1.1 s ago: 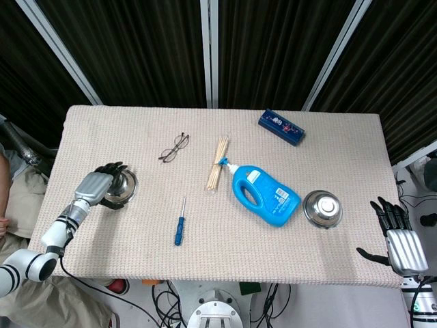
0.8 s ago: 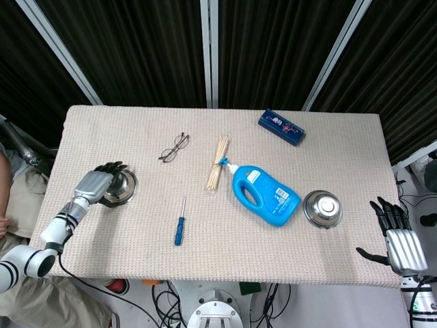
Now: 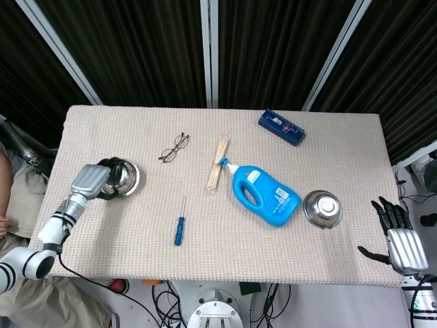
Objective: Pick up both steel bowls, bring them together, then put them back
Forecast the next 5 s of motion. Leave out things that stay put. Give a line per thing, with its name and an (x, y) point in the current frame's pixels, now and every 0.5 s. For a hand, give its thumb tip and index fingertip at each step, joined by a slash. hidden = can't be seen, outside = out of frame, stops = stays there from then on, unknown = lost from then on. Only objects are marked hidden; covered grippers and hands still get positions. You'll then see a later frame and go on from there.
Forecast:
steel bowl: (122, 178) (109, 153) (103, 163) (106, 163) (108, 165) (109, 165) (109, 161) (154, 160) (200, 167) (208, 165) (202, 163)
steel bowl: (322, 209) (322, 209) (322, 209) (318, 204) (318, 204) (321, 202) (324, 178) (265, 162) (230, 161) (223, 163) (228, 160)
left robot hand: (114, 195)/(123, 162) (112, 176)/(103, 133) (107, 187)/(96, 141) (109, 187)/(100, 141) (111, 187)/(102, 142) (111, 189)/(104, 142) (113, 185)/(103, 138) (156, 186)/(150, 135) (199, 193)/(197, 142) (206, 191)/(206, 141) (201, 188)/(200, 138)
right robot hand: (358, 247)/(371, 201) (343, 232)/(344, 187) (330, 219)/(326, 183) (324, 215)/(318, 186) (323, 214)/(317, 184) (327, 215)/(324, 185) (326, 198)/(333, 161) (264, 184)/(268, 145) (232, 183)/(233, 143) (226, 186)/(224, 145) (231, 183)/(230, 142)

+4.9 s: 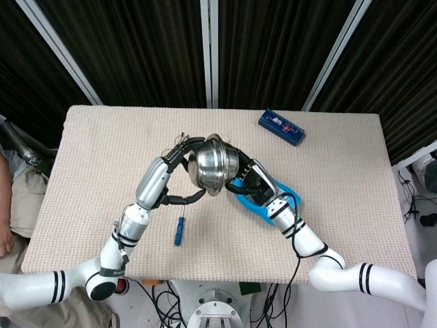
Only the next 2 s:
steel bowl: (206, 165) (186, 156) (115, 158) (109, 183) (126, 190)
steel bowl: (224, 163) (244, 148) (297, 174) (328, 211) (327, 215)
left robot hand: (205, 190)/(204, 140) (186, 182)/(182, 131) (114, 179)/(109, 141) (104, 199)/(105, 169) (120, 205)/(127, 176)
right robot hand: (227, 186)/(225, 145) (248, 172)/(250, 132) (299, 195)/(304, 155) (333, 228)/(334, 193) (333, 232)/(332, 198)

